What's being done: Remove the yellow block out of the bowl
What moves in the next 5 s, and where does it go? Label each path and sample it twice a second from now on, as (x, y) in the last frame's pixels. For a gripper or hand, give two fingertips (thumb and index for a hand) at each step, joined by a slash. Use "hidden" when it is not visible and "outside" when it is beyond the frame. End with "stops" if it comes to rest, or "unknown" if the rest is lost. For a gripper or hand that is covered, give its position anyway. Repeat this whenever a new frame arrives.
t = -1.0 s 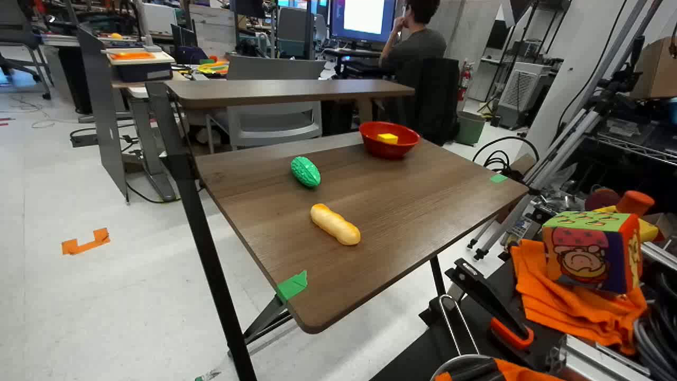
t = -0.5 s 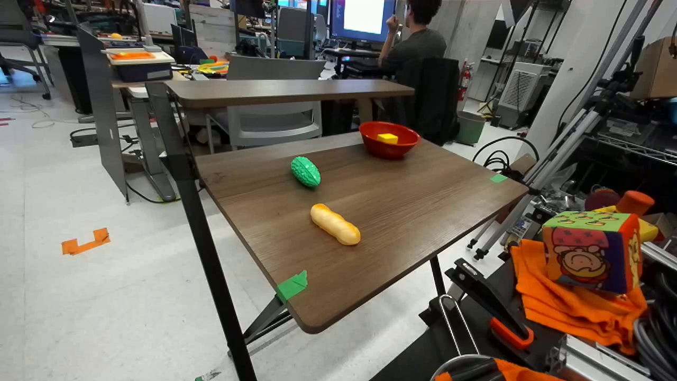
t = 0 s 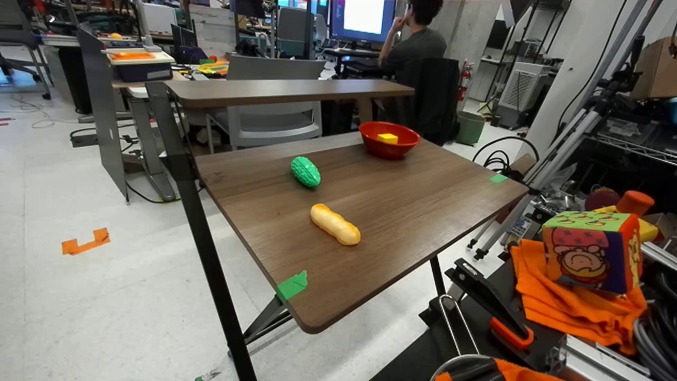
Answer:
yellow block: (387, 140) (387, 140) (387, 140) (387, 140) (387, 140) (387, 140) (387, 140) (389, 139) (390, 138) (390, 134) (371, 101)
human hand: outside outside (665, 140)/(655, 157) (646, 154)/(622, 172) (630, 179)/(611, 195) (618, 188)/(603, 202) (608, 193)/(594, 206) (608, 189)/(593, 203) (608, 185)/(592, 201) (607, 182)/(590, 198) outside
gripper: outside outside (493, 13)/(461, 15) (439, 71)/(411, 75) (425, 102)/(398, 107) (419, 121)/(392, 127) (410, 131)/(384, 138) (404, 134)/(378, 141) (403, 139)/(380, 146) (402, 143)/(391, 148) (389, 102)/(378, 108)

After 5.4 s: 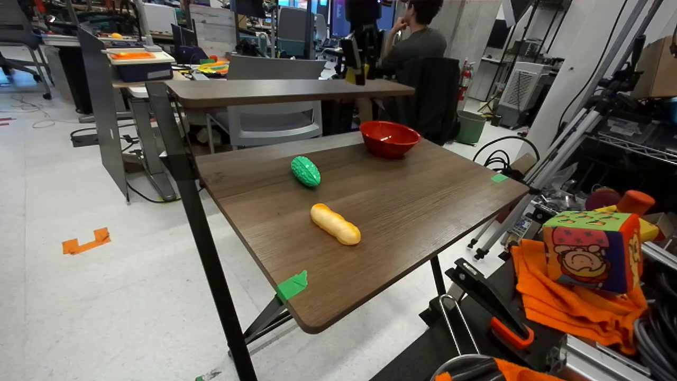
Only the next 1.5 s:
yellow block: (357, 74) (355, 108) (353, 143) (351, 175)
gripper: (371, 80)/(362, 85) (355, 113)/(349, 118) (364, 156)/(363, 165) (376, 178)/(377, 191)

